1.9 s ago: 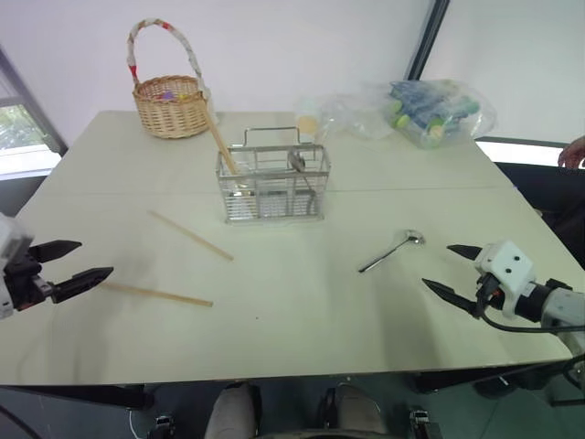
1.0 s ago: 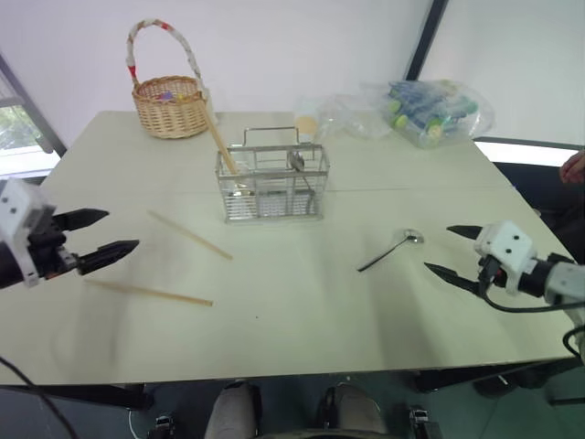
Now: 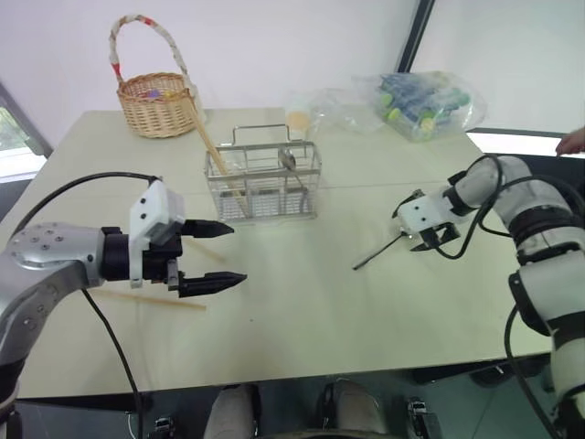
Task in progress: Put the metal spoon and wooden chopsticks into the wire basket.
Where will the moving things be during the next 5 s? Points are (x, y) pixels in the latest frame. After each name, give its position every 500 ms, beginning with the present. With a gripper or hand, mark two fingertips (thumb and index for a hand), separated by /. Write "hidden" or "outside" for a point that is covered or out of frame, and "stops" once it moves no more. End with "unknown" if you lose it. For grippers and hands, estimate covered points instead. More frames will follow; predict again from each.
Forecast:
metal spoon: (388, 248) (386, 245) (363, 200) (308, 93) (300, 87) (297, 135) (299, 167) (296, 167) (306, 167) stops
left gripper: (235, 230)/(248, 276) (238, 220)/(252, 266) (232, 202)/(249, 247) (220, 175)/(239, 218) (212, 143)/(238, 183) (207, 125)/(237, 163) (143, 102)/(185, 112) (83, 189)/(134, 182) (79, 268)/(130, 248) (94, 284)/(122, 270) (106, 285)/(112, 279)
right gripper: (392, 218)/(409, 251) (397, 230)/(405, 244) (374, 205)/(377, 211) (314, 129)/(313, 134) (303, 111)/(300, 116) (303, 102)/(284, 117) (346, 69)/(318, 112) (346, 169)/(341, 224) (338, 224)/(337, 279) (340, 234)/(336, 287) (343, 236)/(337, 287)
human hand: (567, 154)/(557, 155) outside outside (562, 161)/(551, 157) (560, 147)/(548, 146) (552, 160)/(539, 157) outside (567, 159)/(556, 158) (555, 169)/(543, 168) (528, 161)/(517, 160) (508, 149)/(496, 150)

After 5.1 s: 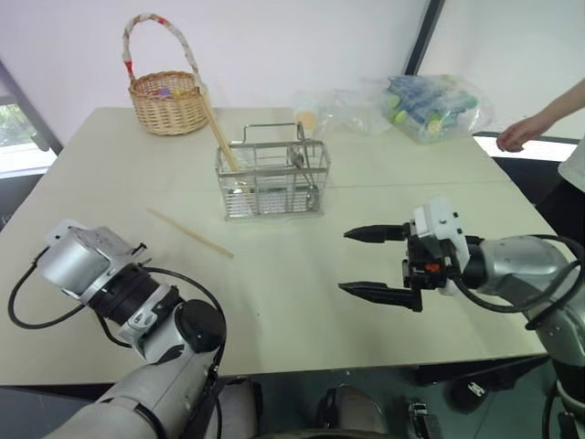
wooden chopstick: hidden (106, 103) (191, 62) (224, 90) (222, 120) (215, 149) (215, 149) (216, 148) (214, 149) (225, 149) (220, 147)
wooden chopstick: (190, 232) (189, 232) (186, 234) (183, 235) (183, 235) (183, 235) (183, 235) (183, 235) (183, 235) (182, 236) (150, 199)
left gripper: (105, 284)/(111, 278) (55, 69)/(62, 64) (160, 9)/(168, 8) (211, 35)/(218, 35) (211, 47)/(237, 47) (187, 82)/(238, 78) (160, 149)/(204, 139) (133, 217)/(171, 199) (144, 226)/(174, 210) (156, 216)/(164, 211) (122, 181)/(130, 177)
right gripper: (344, 235)/(337, 285) (351, 226)/(342, 273) (357, 220)/(343, 264) (366, 209)/(348, 250) (369, 196)/(350, 236) (368, 189)/(350, 228) (359, 189)/(344, 230) (350, 189)/(338, 232) (349, 196)/(336, 238) (350, 193)/(337, 236) (354, 185)/(340, 229)

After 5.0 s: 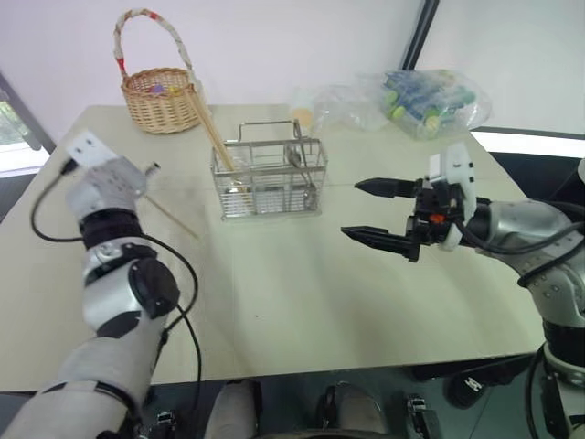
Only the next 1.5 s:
wooden chopstick: (150, 199) (167, 145) (212, 117) (244, 126)
left gripper: (122, 181)/(130, 177) (145, 115)/(152, 112) (198, 73)/(206, 72) (233, 69)/(247, 69)
right gripper: (354, 185)/(340, 229) (360, 178)/(343, 220) (366, 169)/(346, 209) (370, 164)/(348, 203)

